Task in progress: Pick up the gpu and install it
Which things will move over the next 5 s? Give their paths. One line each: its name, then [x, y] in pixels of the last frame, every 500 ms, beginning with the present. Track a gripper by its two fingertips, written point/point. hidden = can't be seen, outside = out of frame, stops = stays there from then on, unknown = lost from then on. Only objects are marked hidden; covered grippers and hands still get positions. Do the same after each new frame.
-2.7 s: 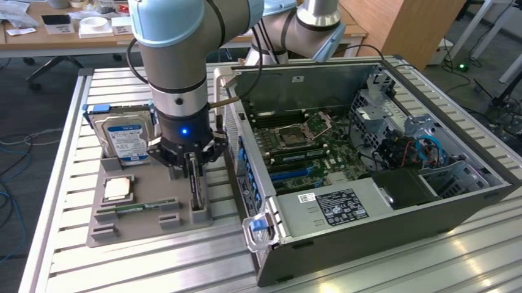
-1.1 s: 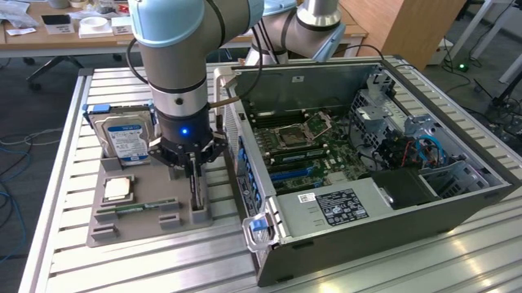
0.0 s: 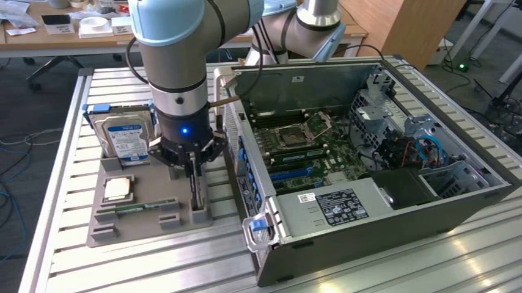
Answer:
black graphics card: [195, 179] [194, 174] [193, 167] [192, 159] [191, 150] [190, 141] [189, 132] [187, 122] [186, 112] [185, 103] [184, 96]
gripper: [198, 174]/[189, 175] [197, 170]/[188, 171] [196, 164]/[188, 165] [196, 156]/[186, 157] [195, 148]/[185, 149] [194, 140]/[184, 141] [193, 130]/[183, 131] [192, 121]/[182, 122] [191, 111]/[180, 112] [190, 102]/[179, 103] [189, 94]/[178, 95]

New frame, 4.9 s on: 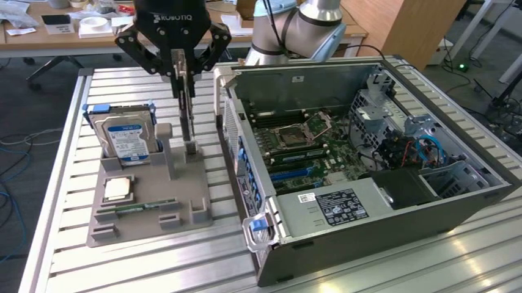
black graphics card: [184, 97] [184, 94] [183, 91] [183, 88] [196, 86] [204, 85] [212, 84] [221, 83] [230, 82] [239, 81] [248, 80]
gripper: [190, 95]/[178, 96] [189, 89]/[177, 90] [189, 87]/[177, 88] [189, 87]/[177, 88] [199, 86]/[188, 87] [208, 85]/[196, 86] [216, 84]/[205, 85] [225, 83]/[214, 83] [233, 81]/[222, 82] [241, 80]/[230, 80] [248, 78]/[237, 79]

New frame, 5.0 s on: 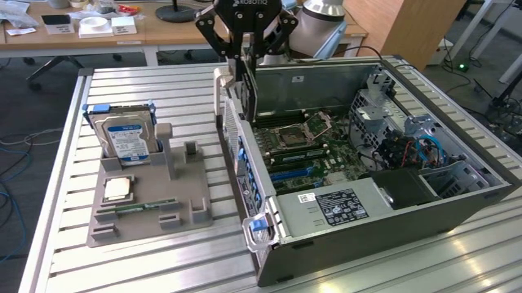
black graphics card: [248, 80] [255, 79] [261, 78] [268, 78] [274, 77] [282, 77] [290, 76] [296, 75] [303, 74] [310, 73] [315, 73]
gripper: [248, 78]/[237, 79] [254, 77]/[244, 78] [261, 76]/[251, 76] [269, 74]/[259, 75] [275, 73]/[266, 73] [282, 72]/[273, 72] [289, 71]/[279, 71] [295, 70]/[286, 70] [303, 69]/[293, 69] [309, 68]/[300, 68] [316, 67]/[307, 67]

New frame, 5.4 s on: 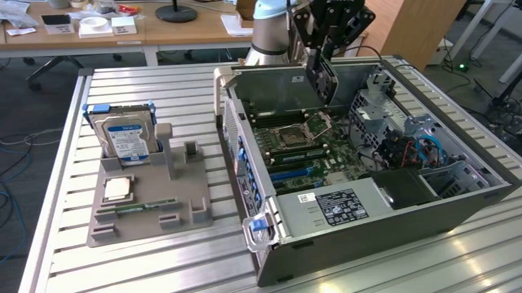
black graphics card: [320, 72] [324, 72] [329, 71] [333, 71] [333, 71] [335, 70] [339, 70] [347, 69] [355, 69] [362, 68] [363, 68]
gripper: [321, 66]/[312, 67] [326, 65]/[318, 66] [332, 65]/[323, 65] [334, 65]/[325, 65] [334, 64]/[325, 65] [335, 64]/[327, 65] [340, 64]/[332, 64] [348, 63]/[340, 64] [356, 63]/[348, 63] [364, 62]/[356, 63] [369, 62]/[362, 62]

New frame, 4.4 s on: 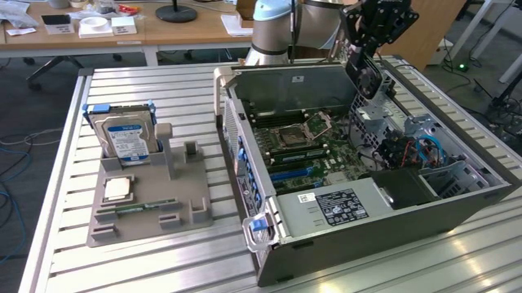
gripper: [362, 62]/[354, 63] [369, 62]/[361, 62] [370, 62]/[362, 62] stops

